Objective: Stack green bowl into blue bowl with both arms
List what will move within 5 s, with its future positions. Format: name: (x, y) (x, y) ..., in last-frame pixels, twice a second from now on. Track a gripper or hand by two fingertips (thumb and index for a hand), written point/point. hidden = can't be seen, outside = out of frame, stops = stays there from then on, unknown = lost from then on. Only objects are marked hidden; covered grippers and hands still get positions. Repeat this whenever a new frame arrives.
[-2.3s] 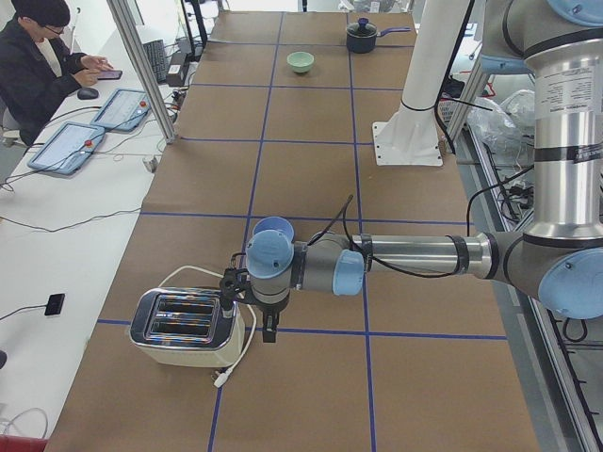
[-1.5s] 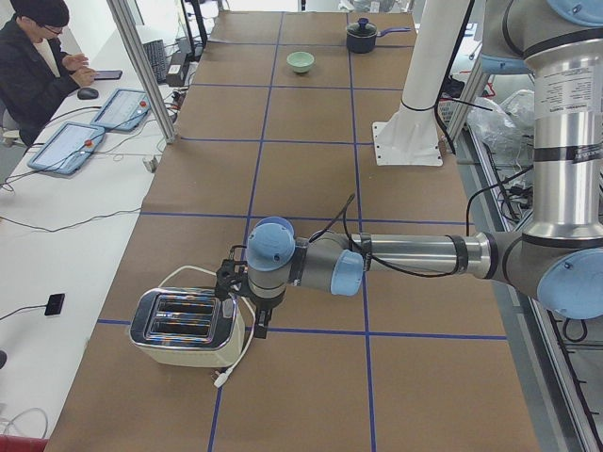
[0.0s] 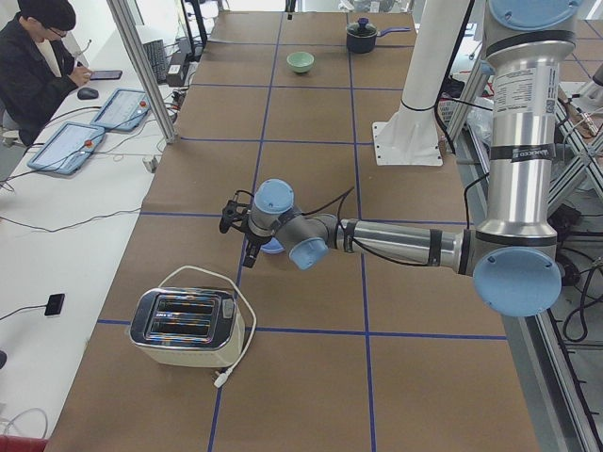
blue bowl: (273, 234) (273, 235) (271, 233) (267, 211) (275, 173) (294, 138) (298, 136) (302, 134) stops
hand on the left: (87, 71)/(92, 73) (75, 76)/(80, 79) outside outside outside (85, 69)/(91, 73) (90, 69)/(97, 75) (94, 70)/(103, 77) stops
hand on the right: (79, 65)/(84, 67) outside outside outside (81, 72)/(88, 73) (95, 64)/(103, 65) (97, 64)/(105, 66) (98, 64)/(107, 68) (99, 64)/(109, 68) (97, 64)/(107, 65) (96, 63)/(105, 62)
robot's left gripper: (247, 262)/(256, 236) (261, 260)/(267, 238) (266, 253)/(268, 247) (266, 231)/(266, 230) (265, 179)/(265, 179) (295, 149)/(295, 148) (303, 141)/(303, 140) (303, 144)/(303, 143) (301, 146)/(302, 142) (295, 144)/(298, 127) (270, 169)/(278, 152)

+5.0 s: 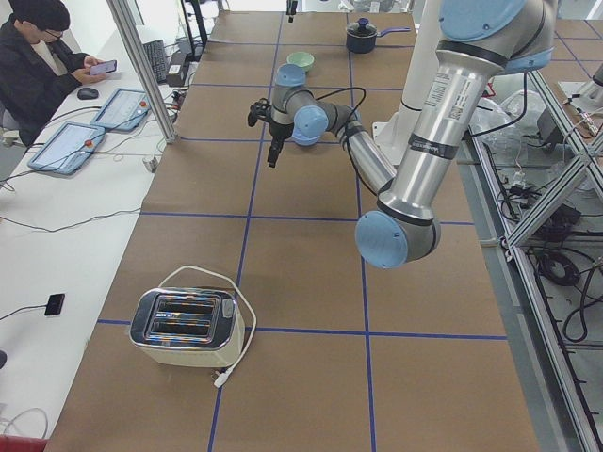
green bowl: (301, 62) (301, 62) (301, 62) (301, 62) (301, 62) (301, 62) (300, 62) (293, 62) (291, 85) (289, 108) (293, 117)
robot's left gripper: (271, 168)/(279, 150) (243, 238)/(259, 214) (254, 307)/(265, 274) (267, 323)/(275, 288) (266, 321)/(274, 287) (265, 324)/(274, 289) (266, 325)/(274, 290) (267, 325)/(275, 290) (267, 326)/(276, 292) (269, 328)/(277, 293) (270, 330)/(278, 295)
robot's right gripper: (291, 24)/(288, 17) (292, 27)/(291, 21) (293, 31)/(292, 24) (296, 46)/(295, 37) (298, 55)/(296, 48) (299, 58)/(298, 55) (299, 57)/(298, 57) (292, 57)/(292, 57) (278, 78)/(278, 78) (288, 103)/(289, 102) (298, 112)/(298, 112)

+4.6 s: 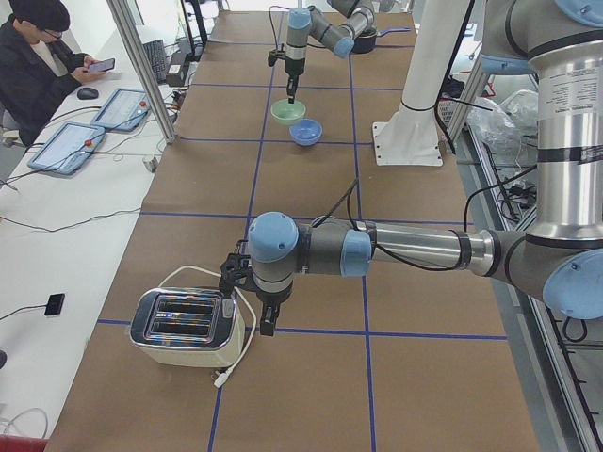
green bowl: (288, 112) (294, 118) (301, 124) (304, 127) stops
robot's right gripper: (291, 105)/(291, 104) (299, 113)/(299, 113) (303, 116)/(303, 115) (306, 118)/(306, 117) (308, 119)/(308, 118) (307, 119)/(308, 119) (305, 120)/(305, 120) (305, 121)/(305, 120) (300, 118)/(302, 111) (277, 89)/(280, 78) (271, 51)/(270, 40)

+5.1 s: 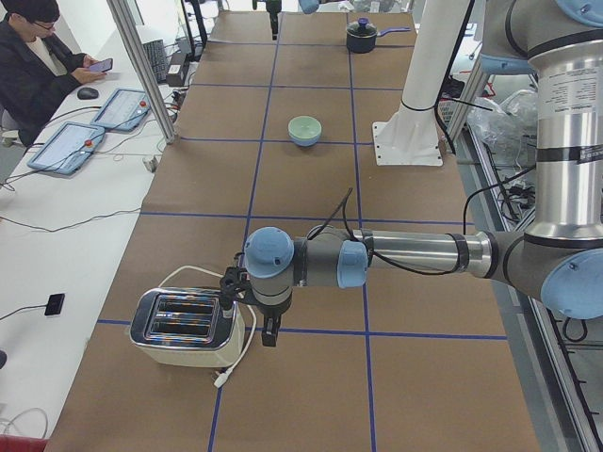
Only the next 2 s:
hand on the left: (92, 69)/(106, 74) outside outside outside (45, 115)/(50, 120)
robot's right gripper: (275, 42)/(273, 32) (297, 13)/(295, 2) (305, 10)/outside stops

